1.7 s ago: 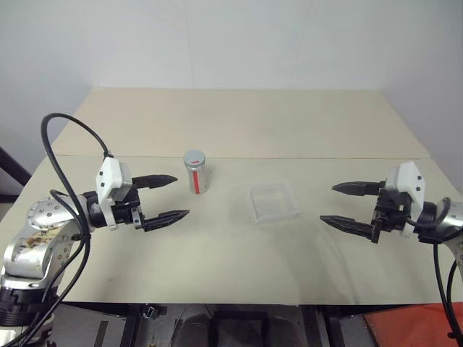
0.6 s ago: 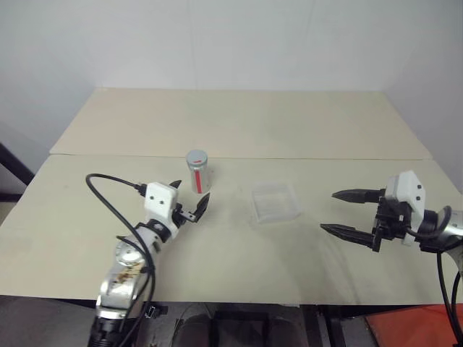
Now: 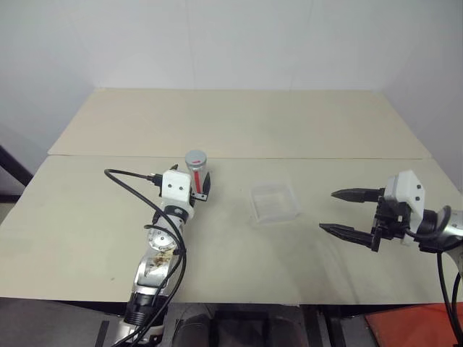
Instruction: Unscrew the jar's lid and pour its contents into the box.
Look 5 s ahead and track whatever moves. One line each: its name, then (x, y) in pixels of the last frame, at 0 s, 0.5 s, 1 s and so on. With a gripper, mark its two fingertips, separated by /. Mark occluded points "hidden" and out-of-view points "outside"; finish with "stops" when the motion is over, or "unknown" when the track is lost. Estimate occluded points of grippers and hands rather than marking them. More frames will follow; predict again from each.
silver jar with red stripe: (199, 174) (200, 174) (201, 174) (202, 174) (203, 174) (208, 170) (209, 173) (218, 177) (237, 179) (237, 181) (236, 184)
gray lid with red mark: (197, 158) (198, 158) (199, 158) (200, 157) (201, 157) (207, 153) (208, 155) (218, 158) (237, 159) (239, 161) (237, 164)
left gripper: (178, 164)/(209, 171) (180, 165)/(211, 169) (183, 164)/(214, 166) (185, 161)/(216, 161) (188, 159)/(218, 158) (196, 156)/(221, 157) (205, 157)/(223, 166) (222, 160)/(234, 177) (247, 161)/(251, 184) (247, 163)/(252, 186) (247, 165)/(252, 188)
right gripper: (331, 194)/(318, 224) (331, 191)/(319, 222) (331, 188)/(319, 219) (331, 186)/(319, 218) (330, 184)/(319, 217) (329, 184)/(317, 217) (322, 170)/(310, 204) (290, 152)/(276, 185) (242, 139)/(225, 168) (234, 145)/(218, 174) (232, 149)/(220, 174)

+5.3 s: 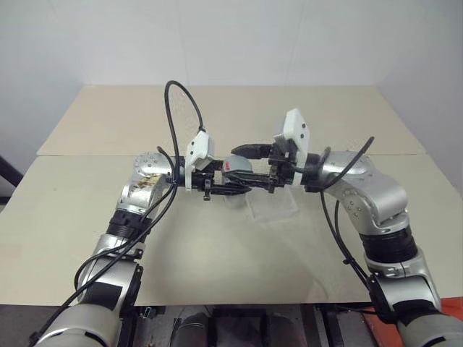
silver jar with red stripe: (236, 186) (226, 197) (227, 189) (228, 183) (233, 187) (233, 187) (234, 190) (230, 186) (226, 181) (231, 177) (230, 174)
gray lid with red mark: (237, 166) (226, 178) (226, 169) (226, 163) (232, 166) (233, 166) (235, 171) (230, 168) (226, 162) (231, 156) (230, 154)
left gripper: (247, 167)/(252, 189) (237, 179)/(241, 203) (237, 168)/(241, 194) (238, 164)/(242, 189) (243, 167)/(247, 190) (244, 168)/(248, 190) (244, 174)/(250, 199) (240, 171)/(245, 194) (237, 163)/(242, 185) (242, 158)/(246, 180) (241, 156)/(244, 178)
right gripper: (230, 151)/(221, 173) (214, 165)/(220, 189) (231, 155)/(226, 188) (223, 150)/(212, 180) (224, 146)/(211, 175) (222, 151)/(212, 174) (215, 164)/(221, 189) (224, 152)/(226, 181) (246, 129)/(235, 163) (235, 133)/(219, 162) (231, 134)/(214, 160)

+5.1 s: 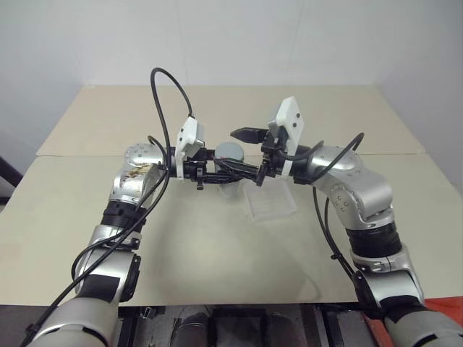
left gripper: (240, 155)/(244, 178) (241, 154)/(246, 176) (243, 153)/(249, 175) (247, 153)/(253, 175) (246, 153)/(251, 174) (244, 154)/(249, 175) stops
right gripper: (230, 134)/(213, 160) (251, 133)/(235, 160) (263, 132)/(248, 160) (233, 133)/(217, 162) (230, 126)/(214, 153) (232, 129)/(215, 156) (235, 131)/(219, 159) (261, 135)/(245, 161) (256, 133)/(240, 160) (232, 131)/(216, 158) (231, 133)/(214, 159)

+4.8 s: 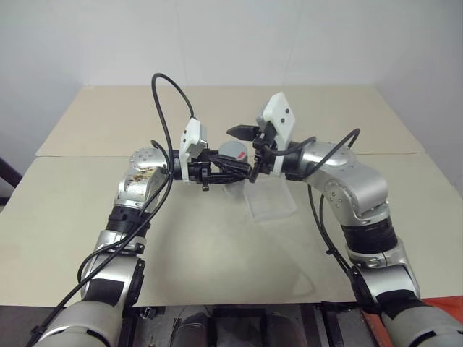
right gripper: (226, 132)/(208, 157) (238, 136)/(222, 163) (268, 145)/(252, 170) (234, 134)/(217, 161) (227, 132)/(209, 158) (258, 133)/(239, 156) (259, 131)/(241, 157) (242, 127)/(223, 153) (232, 134)/(214, 158) (241, 132)/(224, 156) (255, 128)/(239, 153)

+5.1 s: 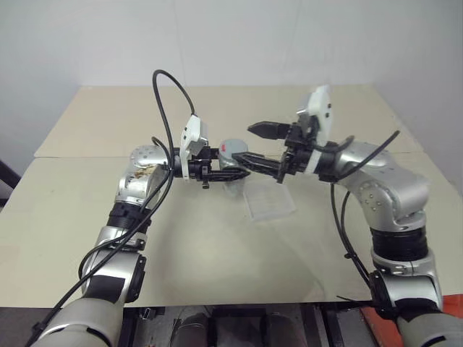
silver jar with red stripe: (234, 171) (235, 171) (234, 171) (234, 171) (232, 171) (231, 171) (230, 174) (228, 176) (224, 165) (234, 166) (264, 136)
gray lid with red mark: (233, 150) (235, 150) (233, 150) (233, 150) (231, 150) (231, 150) (239, 145) (270, 142) hidden (325, 194) (330, 195)
left gripper: (245, 153)/(251, 173) (246, 154)/(252, 173) (245, 153)/(250, 173) (245, 153)/(250, 173) (243, 153)/(248, 173) (242, 153)/(247, 173) (241, 157)/(246, 178) (238, 161)/(244, 180) (233, 150)/(241, 168) (243, 152)/(251, 171) (278, 135)/(286, 139)
right gripper: (247, 129)/(231, 155) (235, 130)/(218, 156) (234, 130)/(218, 155) (236, 132)/(219, 158) (234, 134)/(218, 159) (230, 137)/(219, 158) (237, 134)/(227, 153) (279, 138)/(264, 153) (325, 168)/(302, 178) (330, 174)/(311, 189) (329, 177)/(313, 197)

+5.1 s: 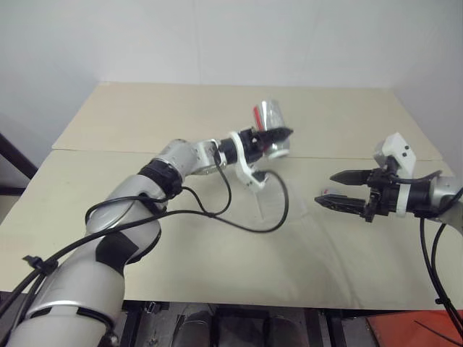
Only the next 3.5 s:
silver jar with red stripe: (271, 129) (287, 164) (272, 150) (239, 136) (225, 164) stops
small dark pellet: hidden (281, 200) (266, 214) (265, 215) stops
left gripper: (287, 131)/(294, 131) (300, 166)/(307, 171) (285, 148)/(292, 155) (245, 119)/(253, 136) (220, 151)/(238, 159) (213, 156)/(237, 169) (198, 163)/(217, 186) (182, 161)/(191, 194)
right gripper: (329, 178)/(314, 199) (330, 166)/(314, 188) (330, 167)/(314, 188) (329, 166)/(312, 187) (329, 164)/(312, 185) (328, 166)/(311, 189) (326, 173)/(310, 198) (328, 176)/(315, 203)

